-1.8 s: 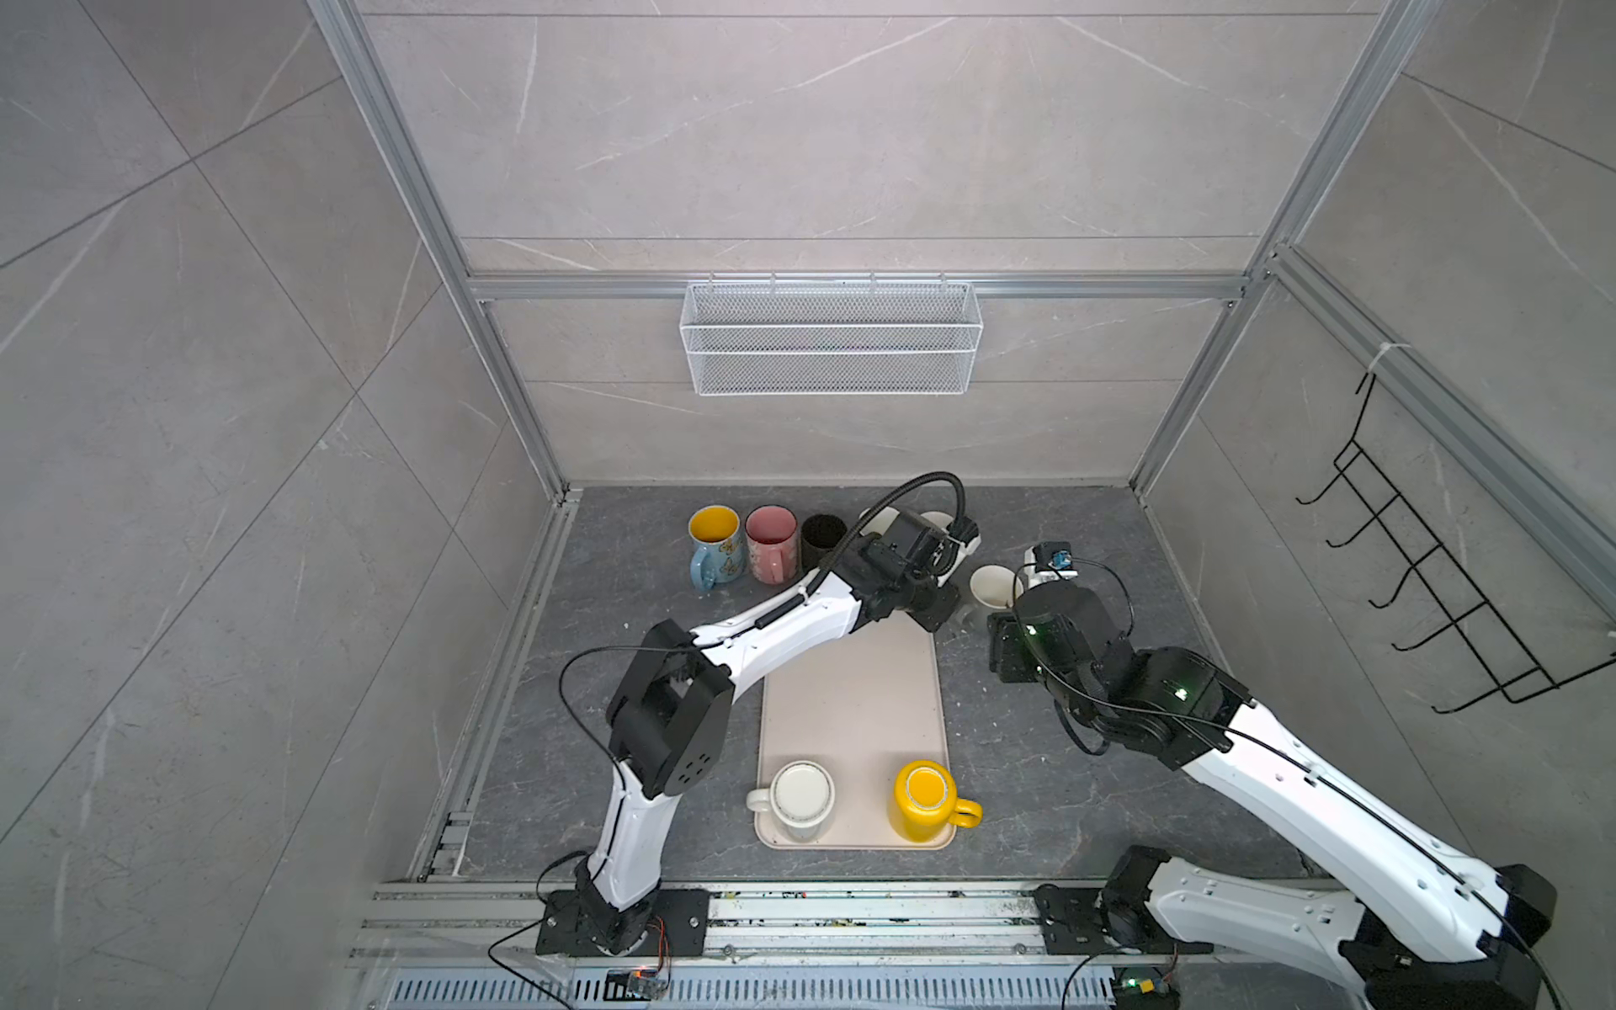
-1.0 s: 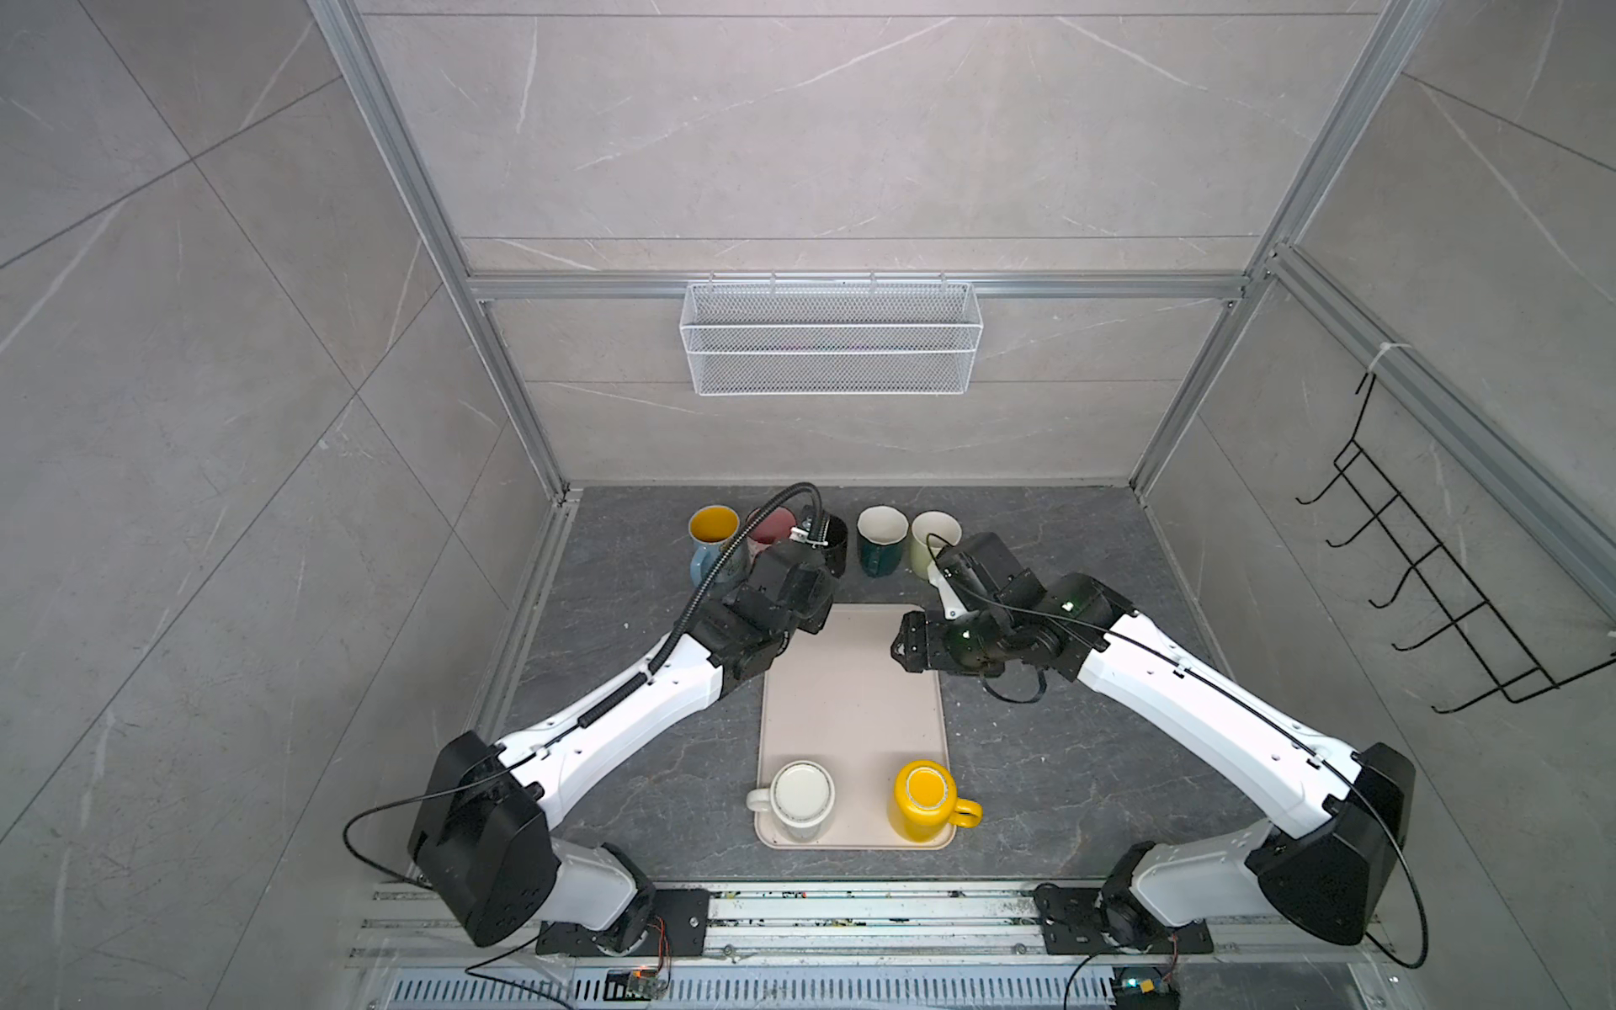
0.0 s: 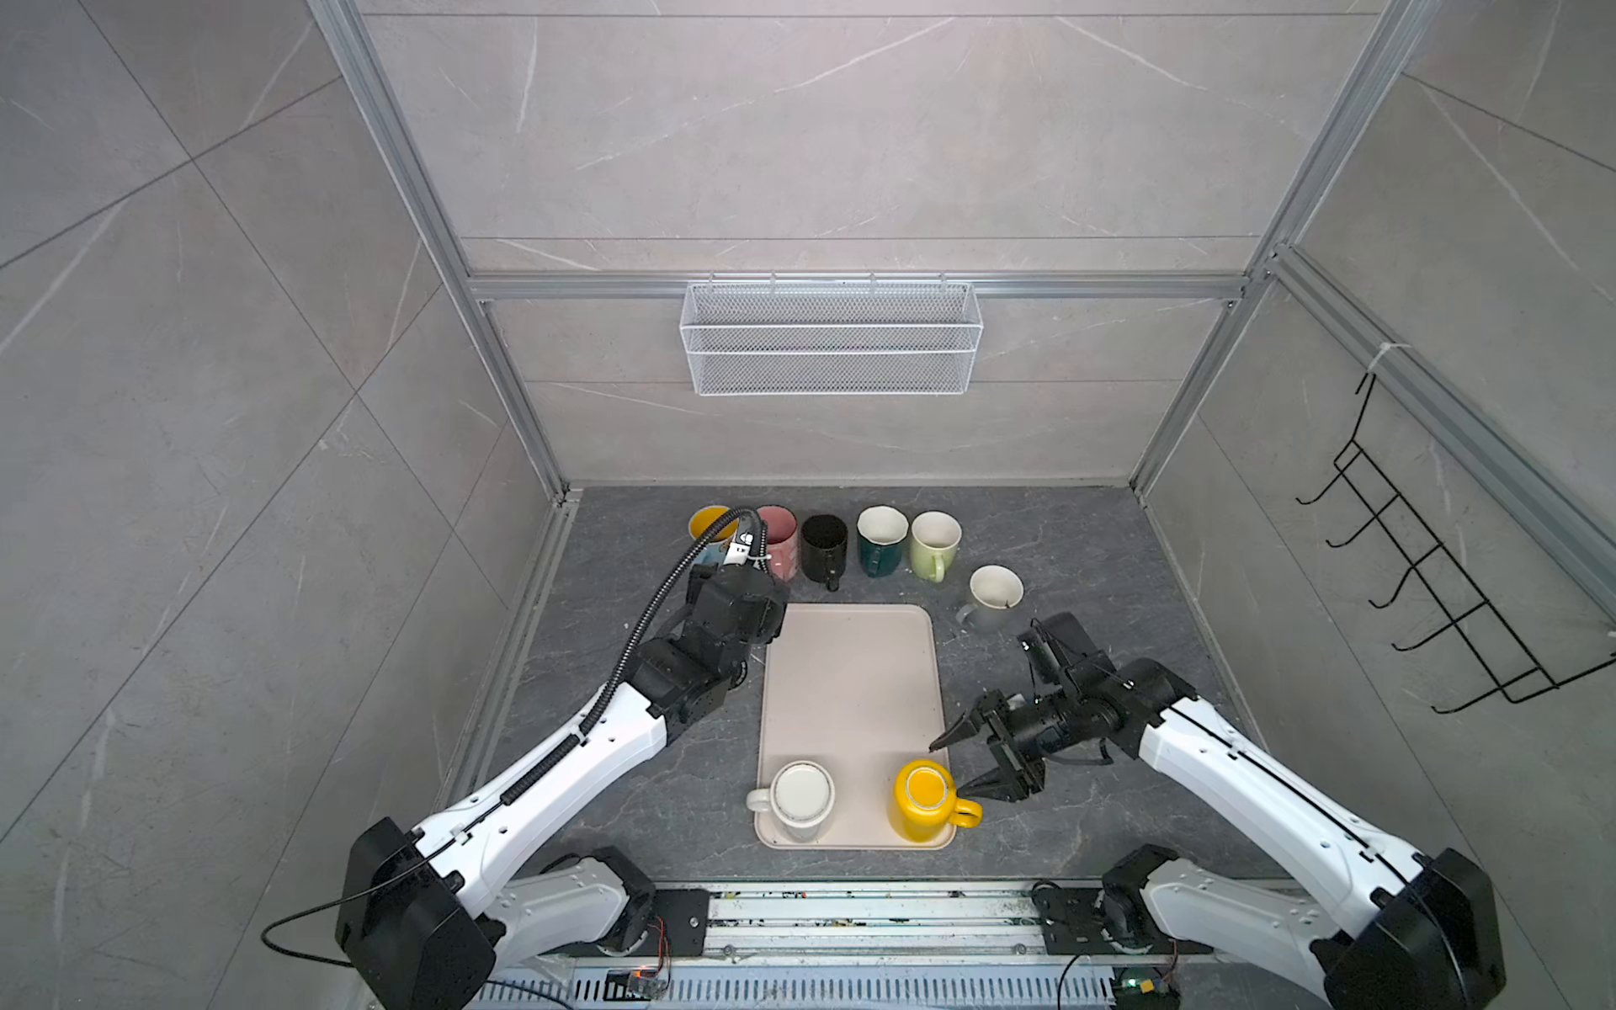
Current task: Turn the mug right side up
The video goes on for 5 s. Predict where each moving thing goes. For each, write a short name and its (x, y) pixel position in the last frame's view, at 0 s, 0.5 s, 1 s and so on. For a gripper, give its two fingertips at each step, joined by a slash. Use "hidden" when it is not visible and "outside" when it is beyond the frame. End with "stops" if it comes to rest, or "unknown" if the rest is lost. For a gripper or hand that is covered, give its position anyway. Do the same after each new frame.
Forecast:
yellow mug: (927, 800) (927, 800) (927, 800) (927, 799) (927, 792) (927, 790) (925, 790) (921, 789) (905, 762) (875, 713) (872, 668)
right gripper: (932, 747)/(960, 793) (962, 788)/(982, 843) (962, 785)/(980, 843) (960, 787)/(972, 824) (960, 767)/(968, 795) (956, 760)/(965, 788) (953, 760)/(963, 788) (950, 763)/(957, 782) (934, 736)/(939, 750) (895, 679)/(897, 691) (882, 648)/(885, 658)

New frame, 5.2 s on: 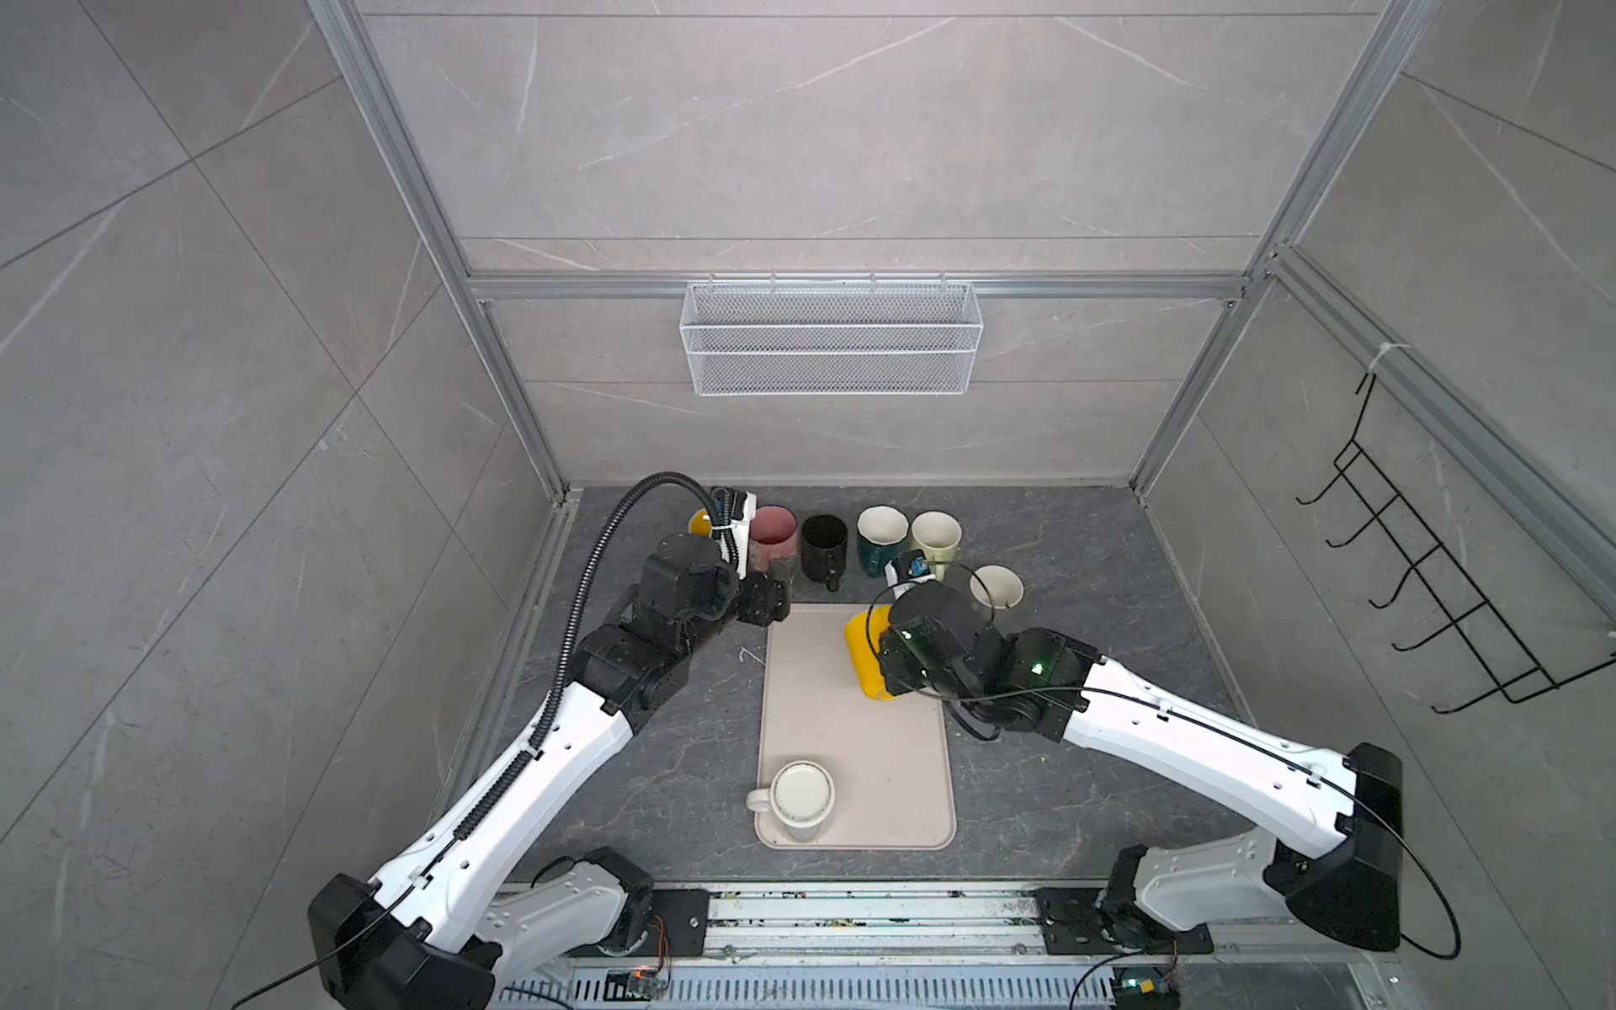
yellow mug: (879, 651) (890, 584) (870, 535) (849, 513) (843, 510) (842, 510) (838, 511) stops
left gripper: (760, 591)/(785, 603) (761, 558)/(784, 574) (781, 529)/(799, 547) (799, 526)/(816, 542) (799, 530)/(814, 548) (803, 529)/(819, 545) (807, 529)/(820, 539) (805, 530)/(815, 537) stops
right gripper: (886, 644)/(891, 654) (892, 600)/(902, 599) (856, 558)/(866, 554) (827, 541)/(837, 536) (818, 538)/(828, 533) (817, 539)/(827, 534) (814, 542)/(824, 537) (807, 548)/(822, 541) (799, 554)/(824, 544) stops

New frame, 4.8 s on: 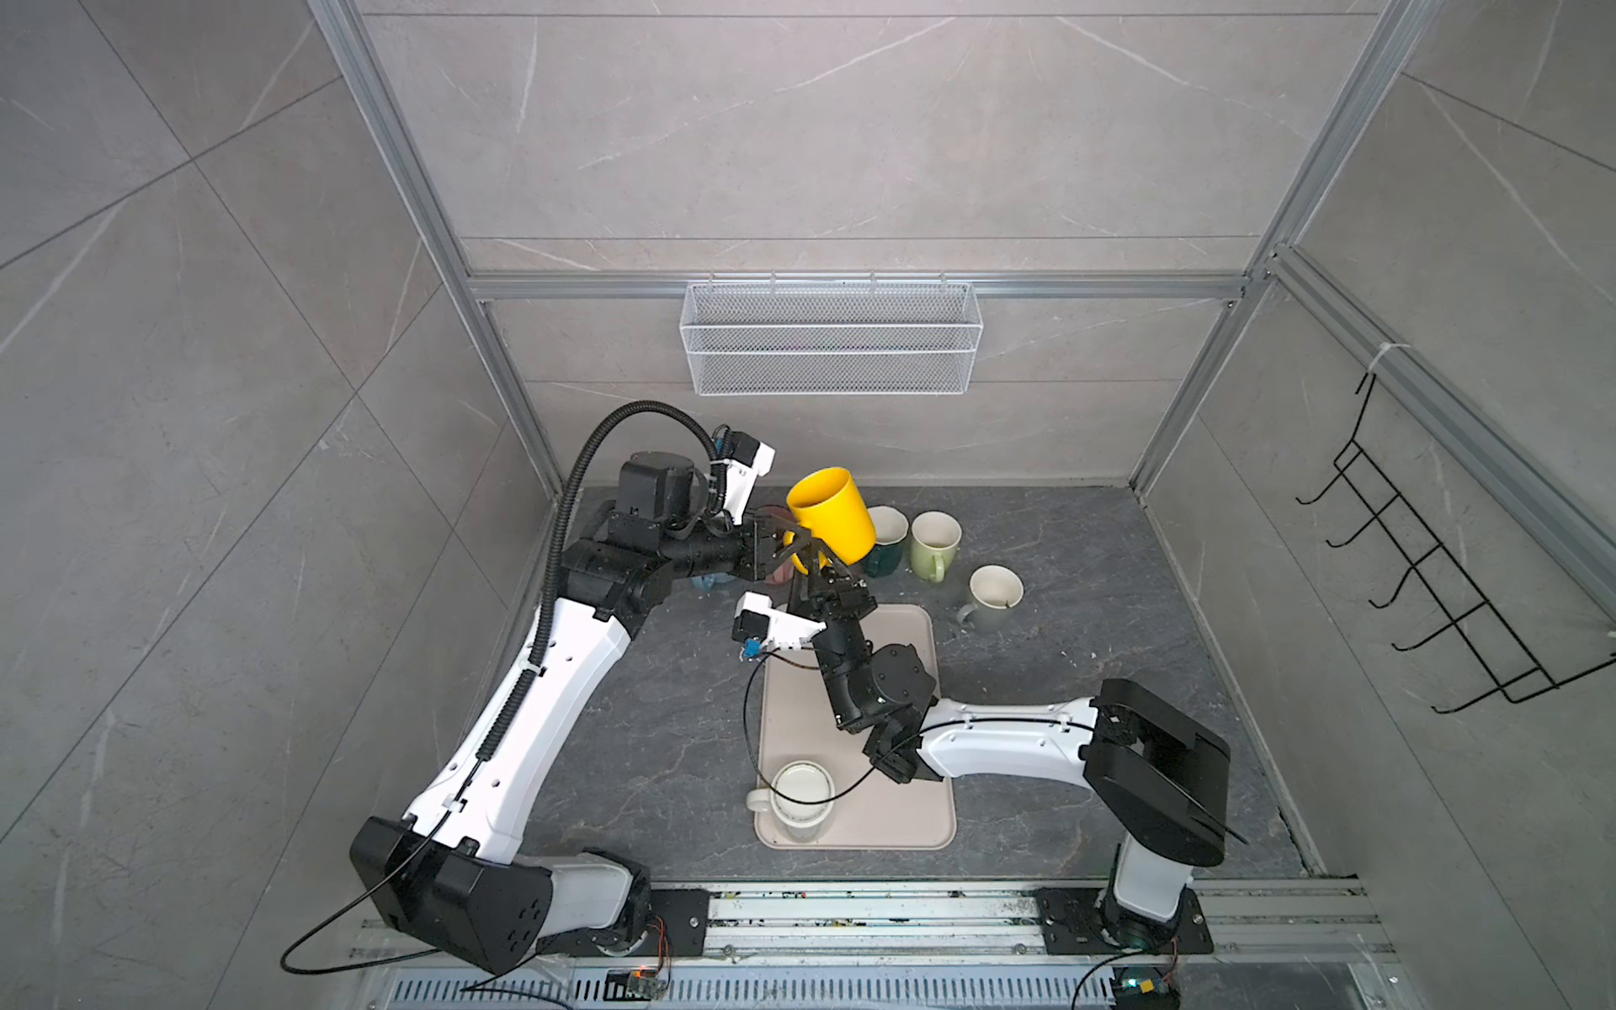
yellow mug: (831, 518) (823, 523) (803, 530) (767, 527) (737, 537) (729, 578) (727, 599) stops
left gripper: (800, 535)/(808, 540) (790, 543)/(798, 548) (773, 550)/(780, 555) (745, 550)/(753, 555) (724, 563)/(732, 568) (724, 604)/(731, 609) (728, 627)/(735, 632) stops
right gripper: (793, 555)/(826, 545) (788, 555)/(823, 543) (790, 579)/(826, 560) (809, 590)/(856, 576) (832, 606)/(879, 601) (858, 627)/(884, 636) (865, 628)/(893, 636) stops

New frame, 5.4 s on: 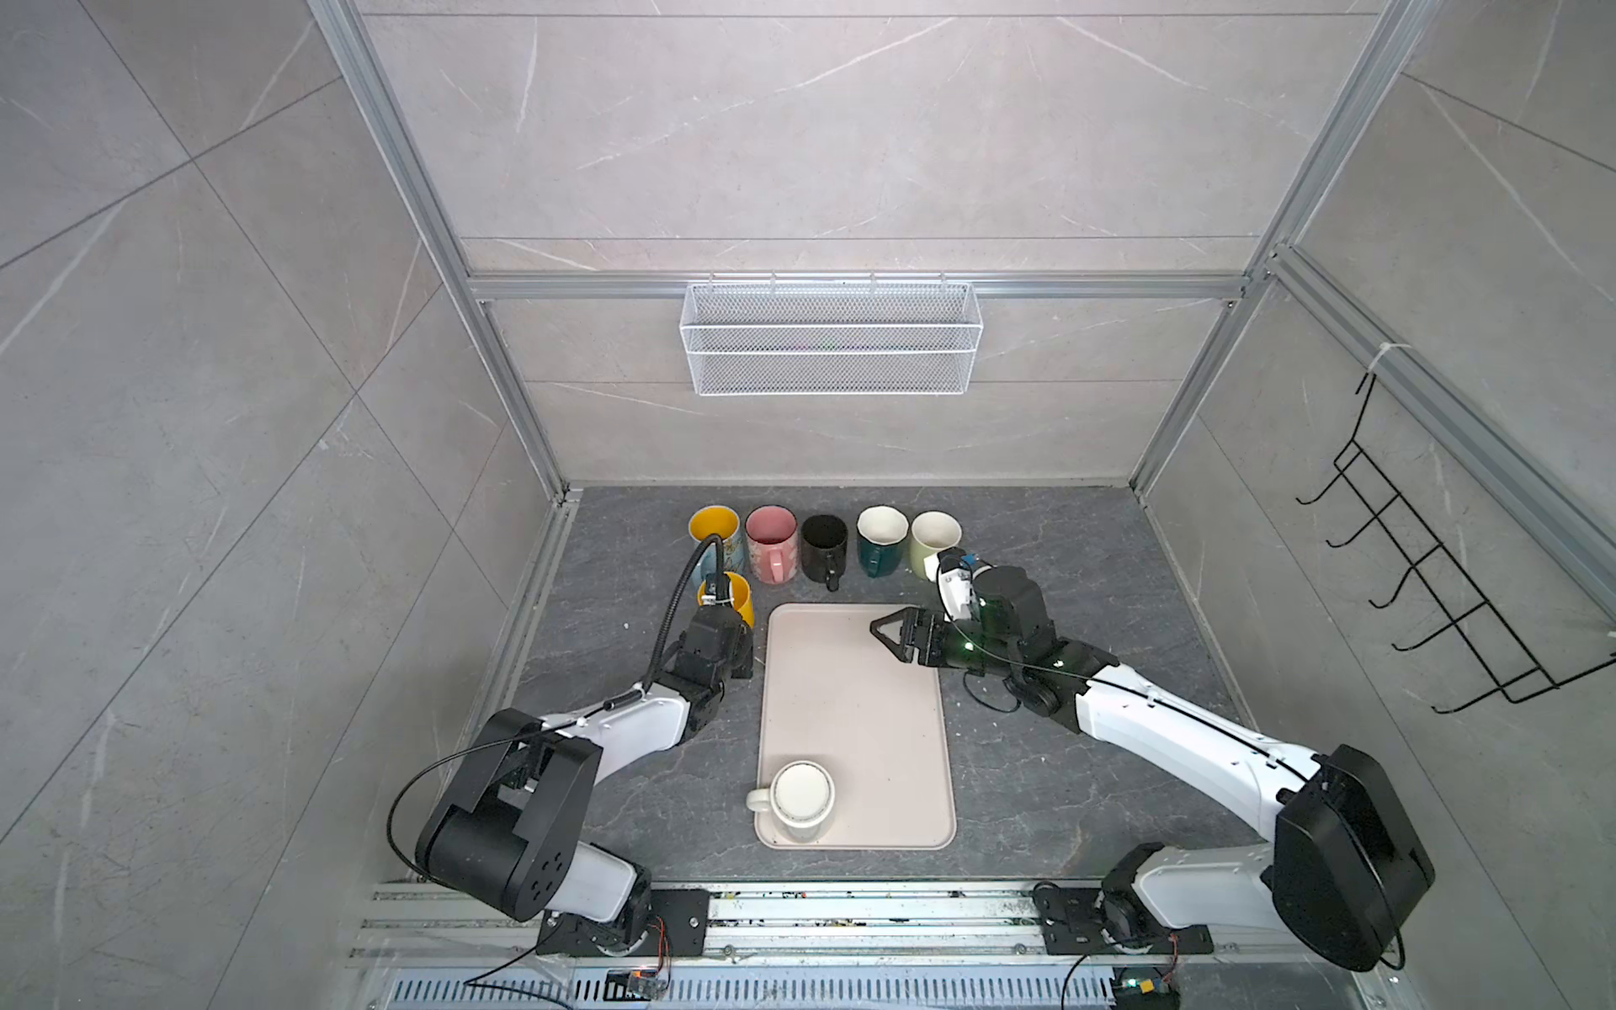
white mug with red inside: (800, 798) (800, 798) (800, 798) (800, 798) (800, 798) (800, 798) (803, 796) (809, 793) (818, 788) (833, 770) (828, 727)
left gripper: (725, 636)/(747, 641) (717, 635)/(748, 641) (718, 616)/(747, 626) (722, 628)/(741, 645) (728, 673)/(732, 697) (743, 732)/(732, 758) (759, 768)/(741, 793) (775, 769)/(761, 789) (790, 768)/(781, 782) (803, 752)/(798, 762) (800, 707)/(795, 717)

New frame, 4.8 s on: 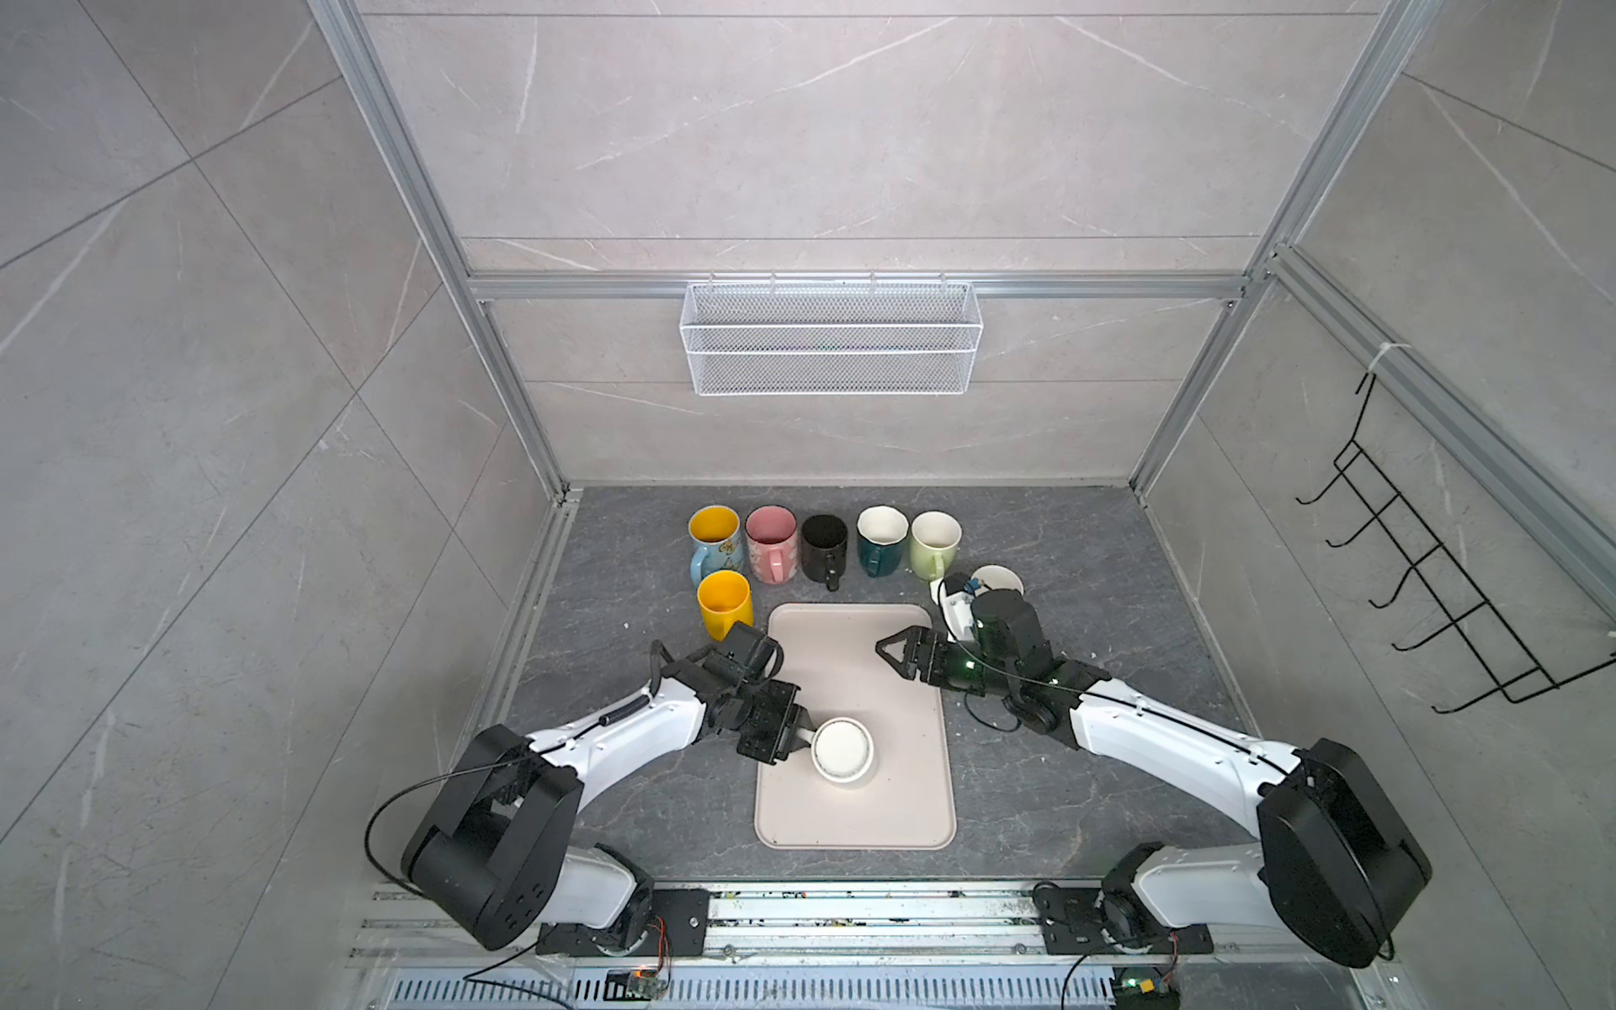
white mug with red inside: (841, 750) (825, 697) (816, 672) (812, 650) (813, 618) (815, 586) (821, 568) (829, 561) stops
left gripper: (811, 732)/(805, 742) (803, 669)/(800, 679) (804, 645)/(806, 654) (809, 636)/(814, 643) (818, 618)/(824, 624) (827, 600)/(834, 606) (838, 589)/(846, 595) (850, 583)/(857, 590) stops
right gripper: (876, 644)/(901, 651) (880, 645)/(905, 653) (880, 634)/(905, 643) (873, 617)/(898, 627) (864, 602)/(888, 612) (855, 587)/(878, 597) (852, 576)/(873, 589) stops

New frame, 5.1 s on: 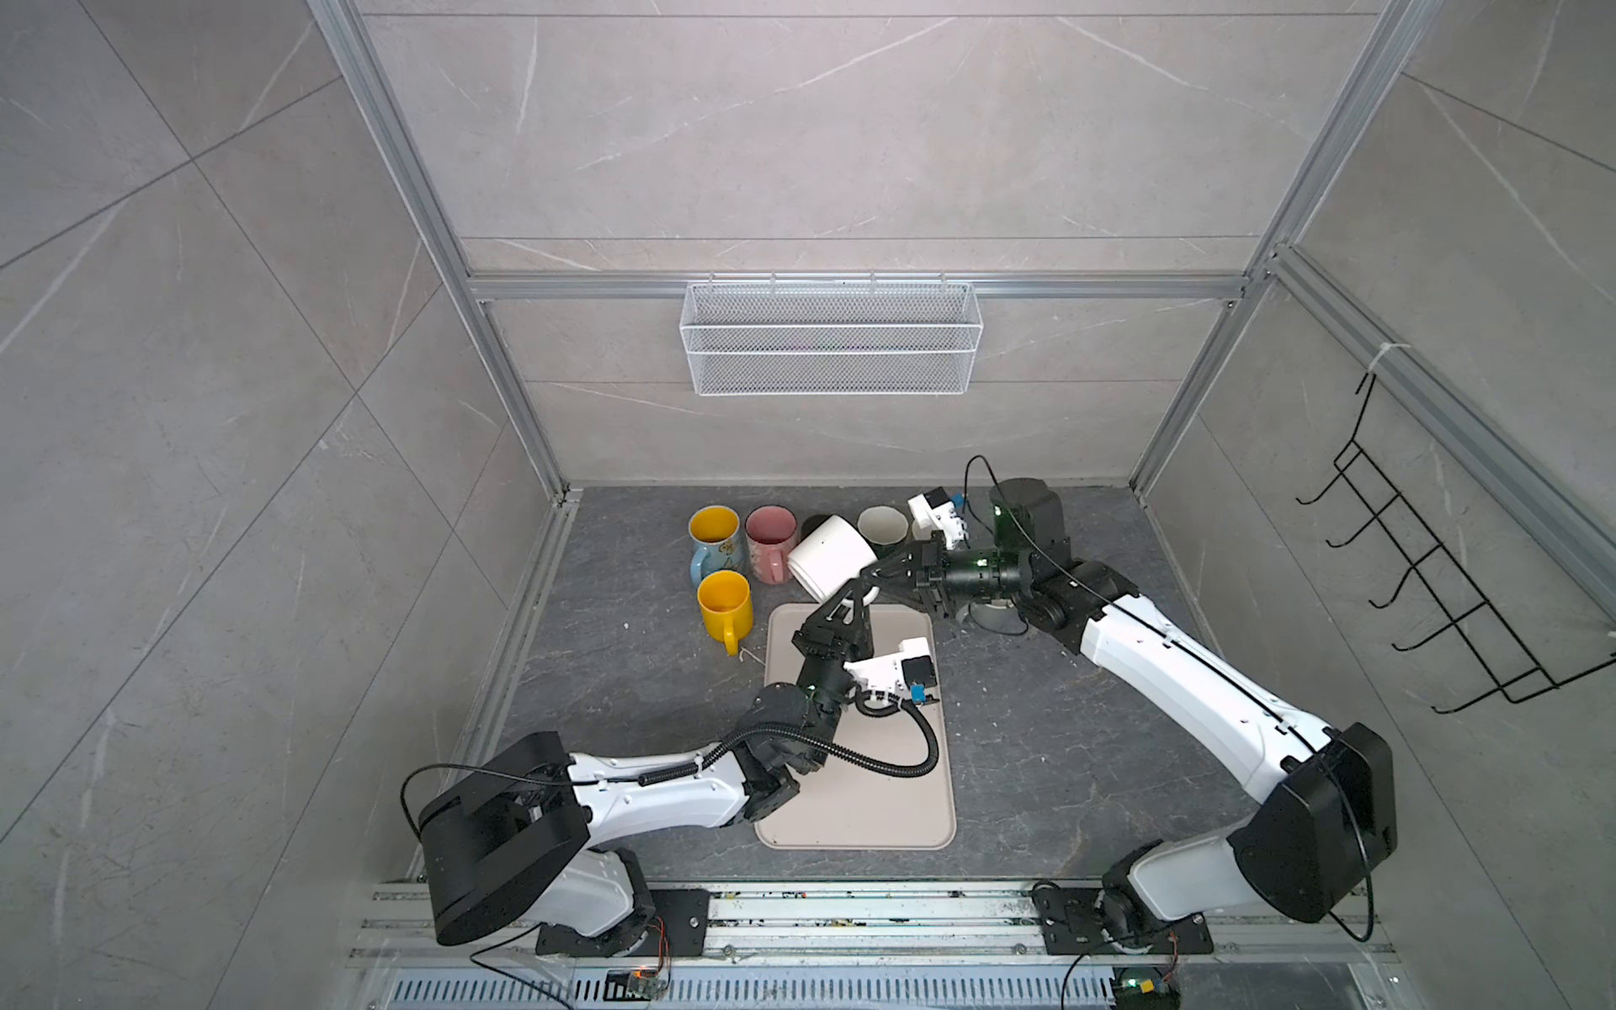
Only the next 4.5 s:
white mug with red inside: (833, 561) (833, 564) (831, 572) (828, 589) (855, 607) (886, 629) (936, 666) (977, 683) stops
left gripper: (856, 578)/(866, 588) (847, 575)/(871, 597) (841, 574)/(867, 616) (823, 580)/(855, 625) (785, 592)/(823, 617) (750, 603)/(790, 615) (731, 609)/(758, 629) stops
right gripper: (864, 573)/(869, 581) (863, 577)/(868, 584) (859, 583)/(864, 591) (855, 596)/(860, 604) (877, 612)/(882, 619) (903, 632)/(908, 640) (946, 670)/(951, 678) (976, 686)/(981, 693) stops

